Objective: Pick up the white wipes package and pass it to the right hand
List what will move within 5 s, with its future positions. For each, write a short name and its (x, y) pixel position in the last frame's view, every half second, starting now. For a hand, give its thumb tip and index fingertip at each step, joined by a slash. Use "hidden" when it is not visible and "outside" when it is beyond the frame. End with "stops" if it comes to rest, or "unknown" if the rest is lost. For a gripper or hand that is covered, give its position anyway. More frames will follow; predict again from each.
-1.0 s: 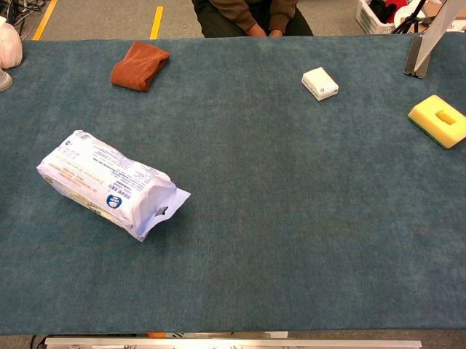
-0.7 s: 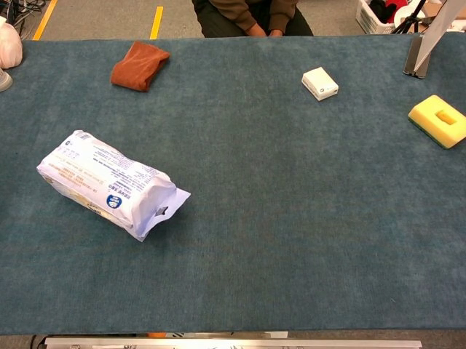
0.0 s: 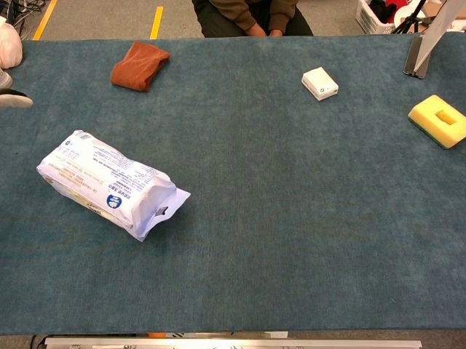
white wipes package: (109, 185) (109, 185) (109, 185) (114, 176) (123, 148) (131, 109) (150, 109) (156, 109) (160, 110) (171, 106) (183, 102)
left robot hand: (0, 161)/(32, 103) (27, 180)/(79, 127) (51, 182)/(104, 133) (70, 186)/(116, 137) (87, 164)/(110, 114) (96, 136)/(105, 76) (113, 138)/(123, 75) (119, 137)/(130, 74) (118, 140)/(136, 73) (100, 141)/(129, 70) (79, 141)/(111, 66)
right robot hand: outside outside outside outside outside (327, 129)/(296, 15) (246, 132)/(207, 22) (207, 138)/(169, 33) (193, 130)/(163, 43) (205, 122)/(184, 54) (219, 118)/(199, 49)

